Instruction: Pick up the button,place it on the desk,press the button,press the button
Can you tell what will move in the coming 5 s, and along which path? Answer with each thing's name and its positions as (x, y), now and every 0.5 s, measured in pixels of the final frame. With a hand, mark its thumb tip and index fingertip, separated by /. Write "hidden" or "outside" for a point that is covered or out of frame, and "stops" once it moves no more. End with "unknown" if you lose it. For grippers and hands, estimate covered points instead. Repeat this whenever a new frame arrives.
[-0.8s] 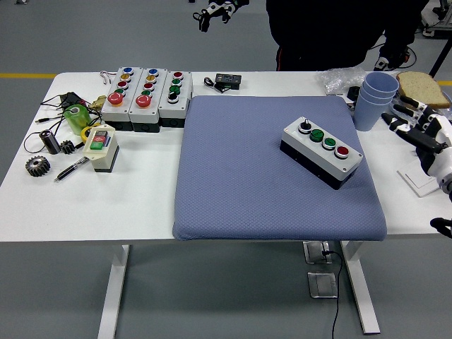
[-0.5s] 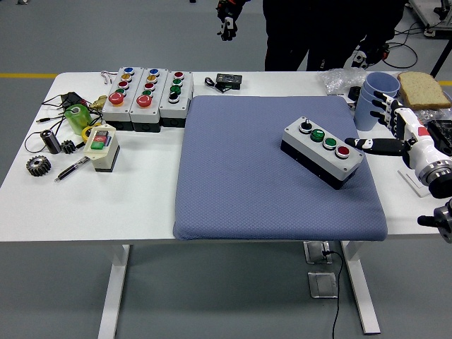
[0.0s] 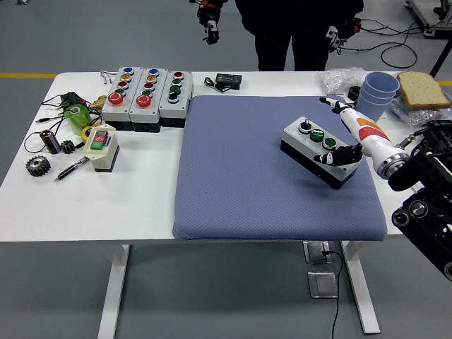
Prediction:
grey four-button control box: (321, 153) (321, 153) (321, 153) (322, 153) (324, 146) (298, 149) (273, 167) (265, 177) stops
white five-fingered robot hand: (314, 158)/(320, 100) (314, 167)/(315, 112) (317, 174)/(324, 124) (322, 176)/(332, 131) (328, 169)/(338, 127) (309, 173)/(309, 128) (289, 189)/(279, 144) (282, 197)/(269, 153) (277, 193)/(264, 147) (274, 187)/(260, 134) (278, 183)/(270, 137)
gloved human hand on the left: (217, 38)/(211, 44) (225, 40)/(220, 47) (255, 40)/(249, 48) (270, 35)/(265, 42) (275, 27)/(270, 34) (279, 26)/(274, 33) (282, 26)/(276, 35) (282, 27)/(276, 35) (280, 28)/(275, 37) (283, 29)/(278, 37) (285, 25)/(280, 33)
gloved human hand on the right: (328, 36)/(331, 51) (333, 32)/(336, 47) (361, 51)/(365, 64) (374, 63)/(379, 72) stops

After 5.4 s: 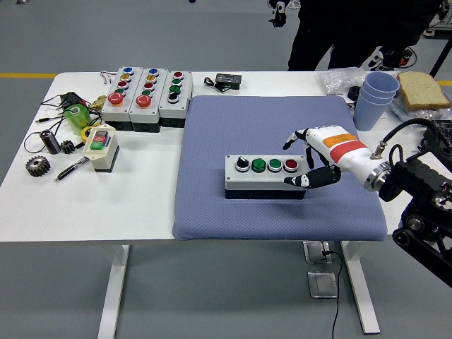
grey four-button control box: (266, 177) (266, 177) (267, 177) (267, 177) (267, 177) (267, 179) (266, 177) (266, 177) (266, 177) (267, 174) (288, 153)
white five-fingered robot hand: (285, 180)/(284, 148) (286, 184)/(290, 160) (287, 190)/(292, 164) (279, 188)/(284, 163) (273, 187)/(277, 164) (270, 191)/(275, 167) (276, 166)/(283, 144) (309, 128)/(313, 109) (376, 109)/(369, 88) (383, 105)/(376, 104) (378, 107)/(374, 109)
gloved human hand on the left: (285, 20)/(280, 27) (284, 5)/(278, 11) outside (291, 4)/(284, 9) (286, 10)/(279, 16) (277, 20)/(271, 27) (258, 27)/(251, 36) (236, 46)/(218, 67) (238, 117)/(204, 151) (244, 144)/(230, 184) (274, 121)/(252, 155)
gloved human hand on the right: (369, 63)/(374, 71) (345, 37)/(350, 52) (335, 29)/(340, 44) (338, 24)/(342, 40) (349, 37)/(354, 51) (360, 60)/(367, 71) (374, 68)/(382, 74) (356, 60)/(361, 69) (337, 47)/(336, 60) outside (340, 44)/(338, 56)

